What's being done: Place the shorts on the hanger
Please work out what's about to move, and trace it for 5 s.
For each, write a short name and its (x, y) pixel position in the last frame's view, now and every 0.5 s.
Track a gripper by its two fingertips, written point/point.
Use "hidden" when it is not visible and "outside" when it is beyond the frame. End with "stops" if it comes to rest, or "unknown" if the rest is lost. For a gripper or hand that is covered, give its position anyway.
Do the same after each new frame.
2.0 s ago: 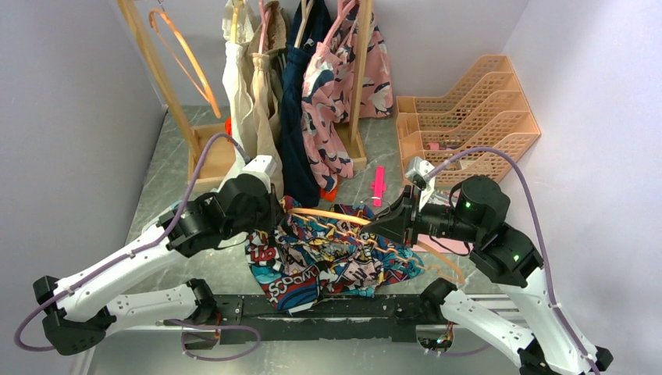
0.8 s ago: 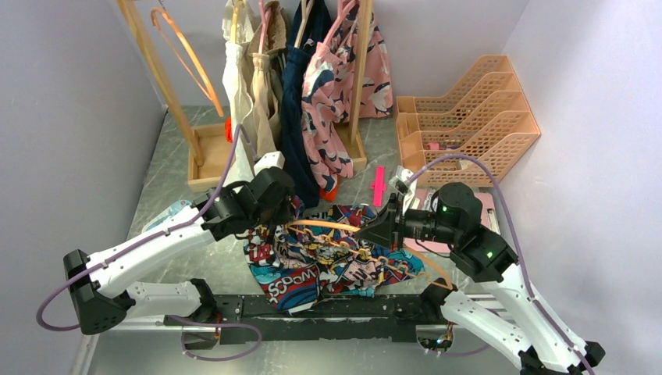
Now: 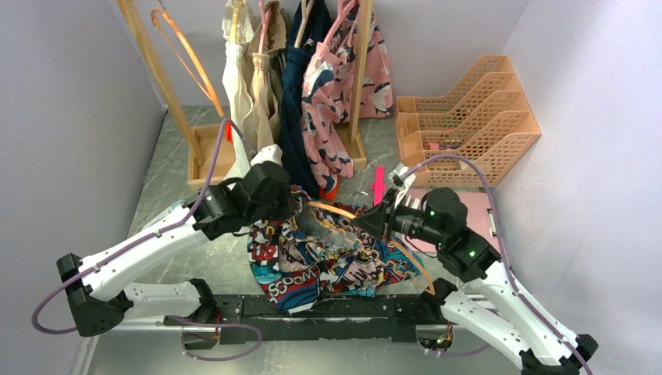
colorful comic-print shorts: (322, 253) (321, 254) (321, 245) (321, 239) (322, 234) (323, 228) (331, 231) (335, 234) (335, 236) (335, 233) (335, 230)
orange hanger with wavy bar: (372, 237) (351, 246) (343, 236) (342, 230) (342, 225) (342, 219) (364, 226) (379, 231) (379, 232) (376, 229) (373, 226)
robot's left gripper: (297, 206)/(297, 206) (309, 202)/(309, 202) (306, 188)/(306, 188) (304, 184)/(304, 184) (317, 190)/(322, 190) (299, 184)/(326, 188) (278, 176)/(298, 192) (290, 184)/(303, 202) (290, 186)/(303, 205) (301, 207)/(316, 220) (296, 202)/(315, 212)
robot's right gripper: (352, 219)/(353, 218) (323, 228)/(324, 227) (324, 213)/(325, 212) (340, 213)/(341, 211) (325, 194)/(326, 193) (334, 194)/(336, 193) (362, 209)/(363, 207) (393, 223)/(394, 220) (394, 218)/(394, 216) (387, 209)/(388, 207) (383, 209)/(384, 207)

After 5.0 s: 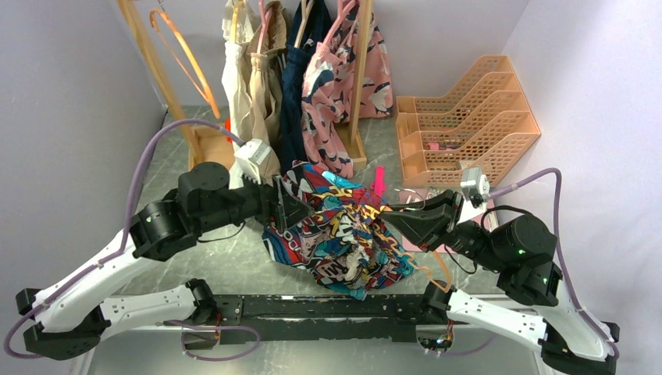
colorful comic-print shorts: (335, 230) (335, 230) (337, 233) (334, 230) (337, 229) (338, 232) (339, 239) (339, 247) stops
orange hanger with wavy bar: (372, 226) (370, 226) (369, 228) (376, 225) (377, 223) (373, 223) (369, 228) (366, 236) (362, 246) stops
robot's left gripper: (294, 201)/(313, 210) (300, 203)/(314, 207) (302, 191)/(302, 191) (305, 187)/(305, 187) (297, 193)/(316, 207) (283, 152)/(300, 174) (317, 174)/(321, 212) (336, 200)/(332, 233) (342, 222)/(337, 242) (346, 237)/(343, 247) (318, 206)/(313, 244)
robot's right gripper: (383, 209)/(384, 207) (379, 210)/(380, 208) (376, 211)/(377, 209) (388, 208)/(389, 207) (392, 206)/(393, 204) (384, 206)/(385, 204) (371, 214)/(372, 212) (361, 227)/(362, 225) (355, 234)/(355, 232) (351, 236)/(352, 233) (358, 228)/(358, 226)

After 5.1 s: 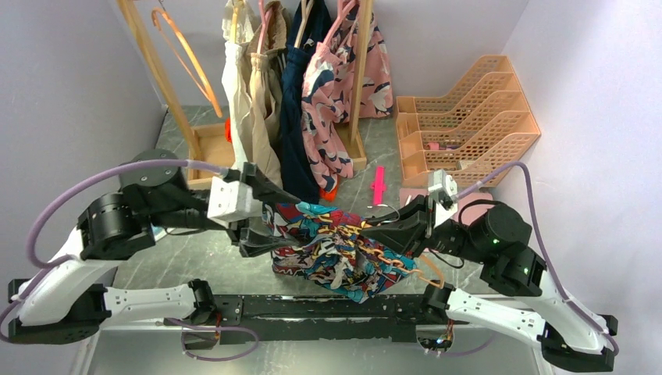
colorful comic-print shorts: (337, 250) (338, 247) (338, 246) (339, 245) (340, 243) (335, 249) (331, 246) (330, 244) (327, 250) (321, 259) (317, 267)
orange hanger with wavy bar: (360, 241) (365, 235) (367, 233) (368, 233) (368, 233) (364, 233) (361, 231) (364, 233) (366, 240) (364, 250) (362, 257)
robot's left gripper: (304, 204)/(301, 241) (303, 213)/(305, 239) (317, 227)/(317, 253) (324, 234)/(324, 235) (318, 200)/(318, 200) (341, 222)/(341, 223) (343, 254)/(342, 258) (310, 204)/(302, 259) (343, 201)/(341, 245) (342, 221)/(341, 239) (342, 246)/(341, 249)
robot's right gripper: (361, 226)/(362, 224) (367, 221)/(368, 218) (368, 219)/(369, 217) (367, 219)/(368, 217) (372, 219)/(372, 217) (364, 220)/(365, 218) (368, 217)/(369, 215) (370, 221)/(370, 219) (373, 232)/(374, 230) (368, 238)/(368, 236) (359, 245)/(359, 243)

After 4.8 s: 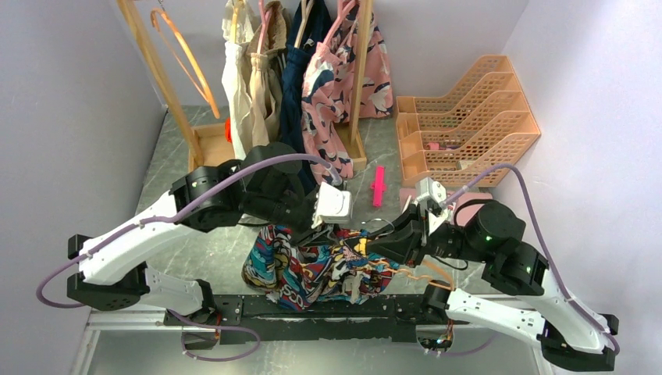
robot's left gripper: (343, 238)/(342, 245) (341, 245)/(341, 248) (342, 237)/(340, 250) (339, 248)/(339, 251) (334, 243)/(333, 247) (332, 241)/(331, 245) (332, 241)/(331, 245) (345, 239)/(344, 247) (347, 218)/(341, 261) (332, 195)/(326, 248) (355, 213)/(352, 255)
robot's right gripper: (360, 243)/(361, 240) (359, 247)/(359, 243) (360, 245)/(360, 243) (362, 246)/(362, 244) (373, 250)/(374, 229) (370, 235)/(373, 217) (361, 220)/(361, 220) (358, 224)/(358, 224) (366, 223)/(366, 223) (367, 220)/(367, 220) (366, 217)/(366, 217)

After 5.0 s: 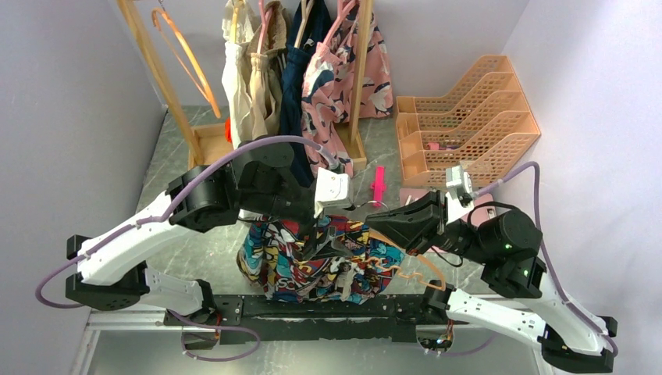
colorful comic-print shorts: (317, 260) (316, 262) (313, 267) (310, 264) (296, 250) (296, 242) (296, 243) (298, 249) (301, 258) stops
orange hanger with wavy bar: (357, 248) (354, 248) (349, 246) (332, 227) (297, 196) (290, 181) (291, 183) (294, 200) (295, 227) (288, 235) (286, 233)
robot's left gripper: (355, 212)/(352, 255) (352, 229)/(351, 245) (349, 237)/(349, 241) (323, 220)/(323, 224) (276, 197)/(278, 200) (267, 183)/(269, 187) (272, 181)/(274, 185) (271, 201)/(272, 205) (270, 227)/(270, 231) (260, 242)/(260, 247) (262, 238)/(262, 242)
robot's right gripper: (366, 217)/(366, 217) (363, 217)/(363, 217) (360, 223)/(360, 222) (379, 221)/(384, 198) (389, 209)/(400, 197) (349, 226)/(363, 221) (346, 220)/(349, 220) (381, 202)/(381, 202) (393, 200)/(393, 200) (382, 197)/(382, 197) (375, 198)/(375, 198)

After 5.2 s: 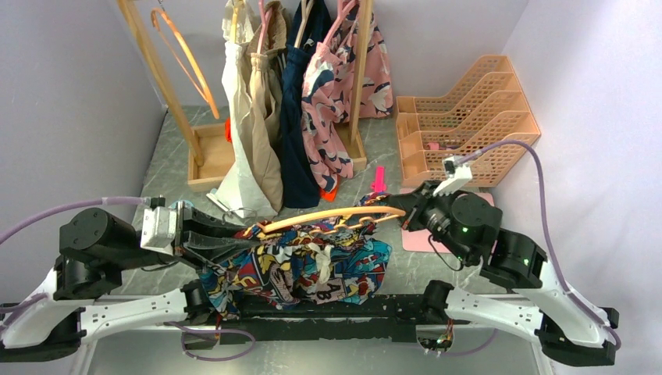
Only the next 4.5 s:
colorful comic-print shorts: (298, 259) (299, 259) (300, 259) (318, 243) (329, 229) (320, 231) (326, 244) (331, 265) (332, 274) (333, 276)
orange hanger with wavy bar: (287, 231) (289, 231) (291, 230) (311, 221) (326, 216) (326, 219) (325, 230) (324, 250) (326, 262) (329, 263)
robot's left gripper: (261, 233)/(261, 238) (269, 230)/(270, 234) (281, 226)/(282, 230) (319, 219)/(320, 223) (314, 202)/(315, 205) (322, 200)/(323, 204) (305, 205)/(307, 209) (312, 243)/(313, 247) (317, 250)/(317, 254) (320, 245)/(320, 255)
robot's right gripper: (387, 196)/(387, 196) (401, 194)/(401, 194) (396, 189)/(396, 189) (347, 163)/(347, 163) (353, 160)/(353, 160) (329, 197)/(331, 195) (361, 198)/(372, 178) (327, 219)/(331, 195) (320, 238)/(320, 224) (324, 226)/(324, 226)

